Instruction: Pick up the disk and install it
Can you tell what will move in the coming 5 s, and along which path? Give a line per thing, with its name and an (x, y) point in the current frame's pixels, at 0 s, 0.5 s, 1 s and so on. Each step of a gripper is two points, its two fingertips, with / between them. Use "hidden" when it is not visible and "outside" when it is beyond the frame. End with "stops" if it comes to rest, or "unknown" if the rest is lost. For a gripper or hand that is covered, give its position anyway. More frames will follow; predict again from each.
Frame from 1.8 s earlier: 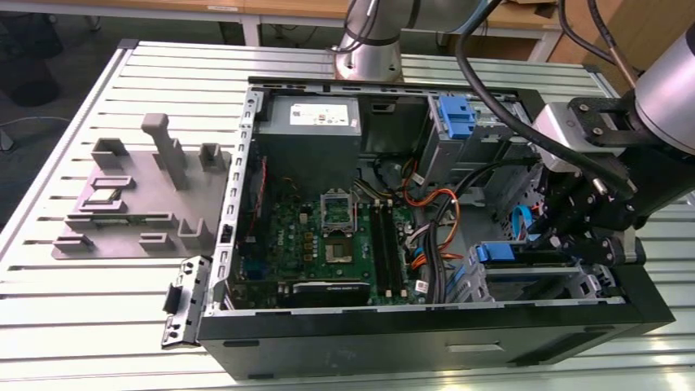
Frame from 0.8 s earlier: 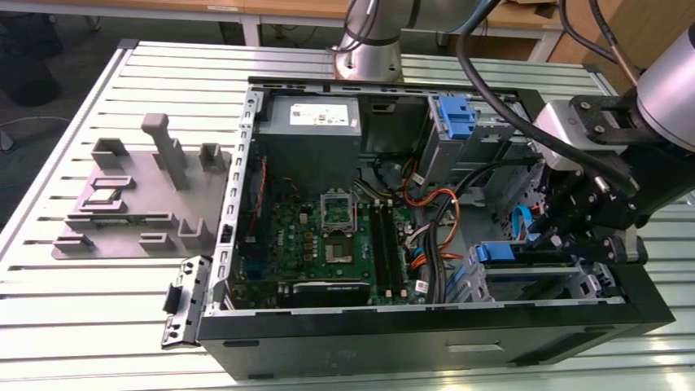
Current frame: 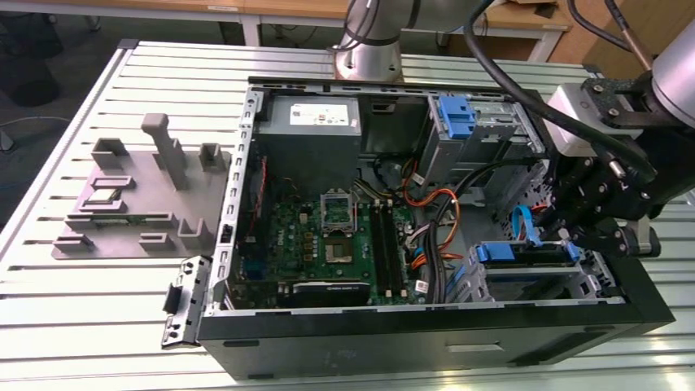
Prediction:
gripper: (543, 224)/(548, 236) (543, 224)/(548, 236) (544, 224)/(548, 236) (547, 224)/(551, 236) (551, 224)/(556, 236) (555, 224)/(560, 236) (557, 224)/(562, 236) stops

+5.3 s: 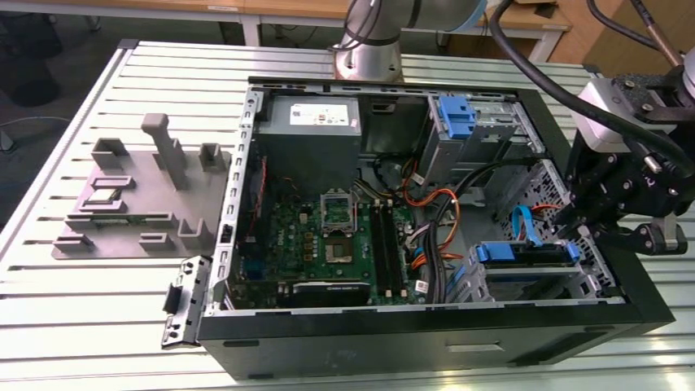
gripper: (561, 222)/(566, 234) (558, 222)/(563, 234) (556, 222)/(561, 234) (556, 222)/(561, 234) (557, 221)/(562, 233) (560, 218)/(565, 230) (564, 214)/(570, 226) (566, 212)/(571, 225) (563, 207)/(569, 220) (560, 201)/(565, 213) (562, 199)/(567, 211)

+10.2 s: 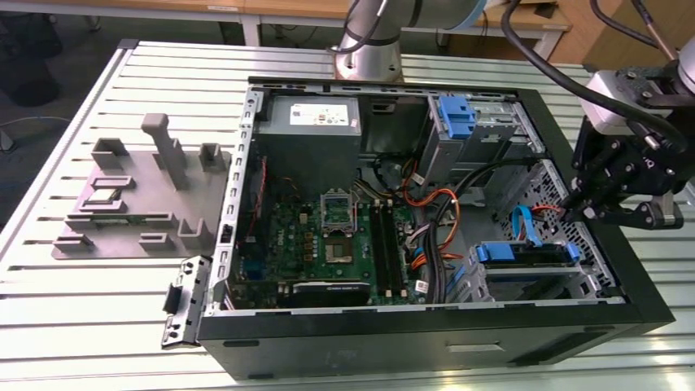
gripper: (568, 207)/(572, 218) (562, 208)/(567, 218) (560, 209)/(565, 220) (562, 214)/(567, 225) (560, 219)/(564, 230) (557, 220)/(562, 232) (556, 224)/(561, 235) (553, 228)/(558, 240) (550, 231)/(555, 242) stops

